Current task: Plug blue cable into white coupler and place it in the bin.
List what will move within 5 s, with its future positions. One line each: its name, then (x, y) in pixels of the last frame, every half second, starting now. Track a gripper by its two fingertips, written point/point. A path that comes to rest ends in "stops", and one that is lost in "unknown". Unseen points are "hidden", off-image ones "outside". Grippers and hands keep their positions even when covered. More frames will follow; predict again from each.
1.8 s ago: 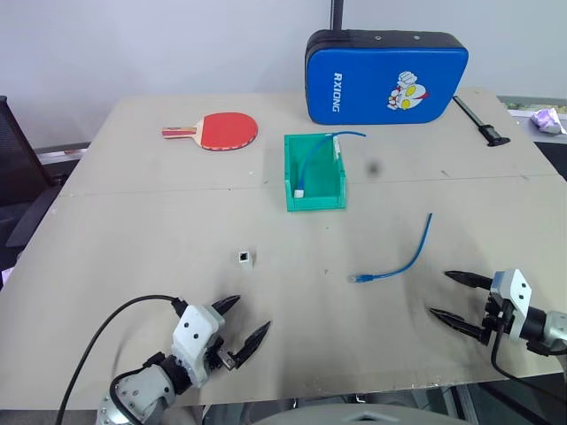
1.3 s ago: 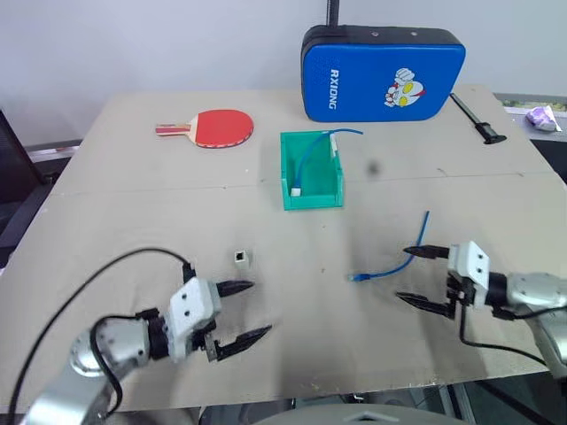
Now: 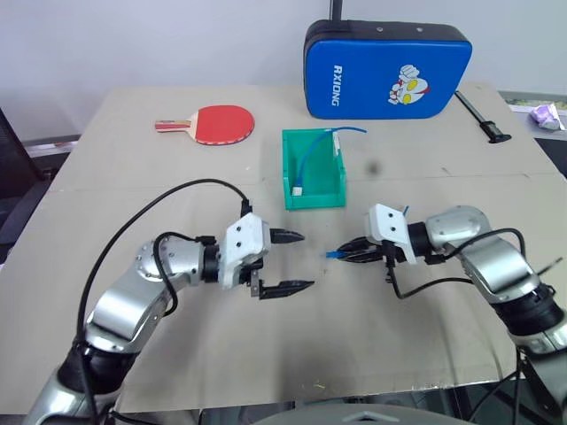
blue network cable: (374, 242) (361, 238) (359, 237) (358, 237) (359, 236) (361, 241) (364, 244) (364, 244) (368, 232) (379, 200) (390, 186)
left gripper: (306, 237)/(315, 282) (315, 237)/(318, 260) (316, 246)/(316, 251) (315, 245)/(315, 257) (315, 243)/(316, 258) (299, 238)/(301, 253) (301, 246)/(303, 263) (315, 244)/(315, 274) (326, 244)/(327, 257) (341, 220)/(343, 225) (353, 212)/(353, 218)
right gripper: (337, 250)/(337, 258) (324, 246)/(325, 255) (321, 246)/(322, 255) (320, 244)/(321, 253) (321, 242)/(322, 252) (319, 247)/(320, 257) (332, 229)/(328, 266) (373, 247)/(361, 290) (389, 259)/(374, 298) (381, 259)/(369, 295) (353, 197)/(348, 215)

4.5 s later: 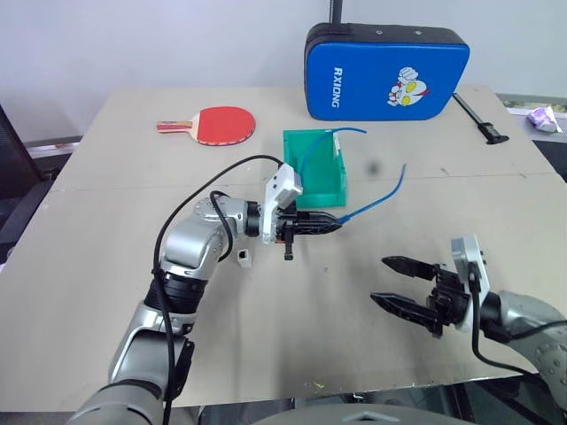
blue network cable: (379, 200) (390, 186) (396, 186) (392, 184) (420, 161) (403, 173) (374, 171) (353, 149) (343, 137) (333, 136) (330, 145)
white coupler: (244, 259) (244, 259) (244, 259) (244, 259) hidden (244, 259) (249, 239) (264, 207) (279, 193) (280, 198) (282, 201)
left gripper: (341, 220)/(343, 225) (353, 212)/(353, 218) (359, 212)/(360, 215) (346, 202)/(352, 225) (245, 201)/(278, 213) (235, 251)/(269, 257) (244, 233)/(260, 235) (261, 199)/(274, 202) (276, 183)/(288, 189) (274, 189)/(287, 193) (277, 195)/(290, 198)
right gripper: (381, 259)/(369, 295) (353, 197)/(348, 215) (357, 200)/(353, 204) (356, 196)/(353, 199) (378, 169)/(375, 174) (352, 189)/(347, 195) (320, 197)/(316, 203) (294, 180)/(289, 187) (282, 171)/(276, 178) (279, 179)/(274, 186) (282, 187)/(277, 194)

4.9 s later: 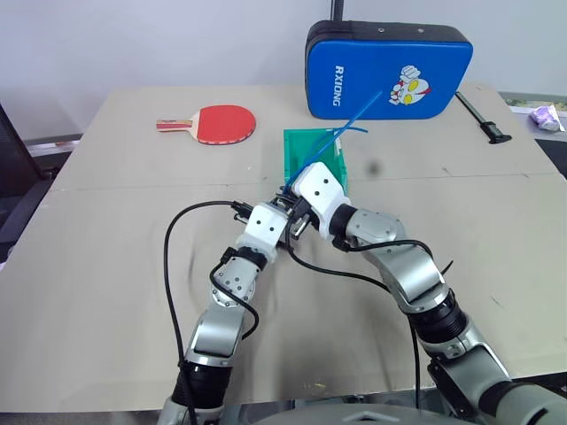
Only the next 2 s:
blue network cable: (329, 145) (337, 143) (337, 112) (332, 122) (324, 131)
white coupler: (282, 202) (285, 198) (292, 171) (300, 169) (304, 169)
left gripper: (276, 196)/(289, 198) (279, 192)/(292, 196) (255, 186)/(280, 197) (249, 176)/(277, 186) (246, 233)/(272, 243)
right gripper: (281, 188)/(276, 195) (285, 186)/(280, 193) (295, 148)/(290, 154) (302, 143)/(296, 147) (394, 194)/(377, 217)

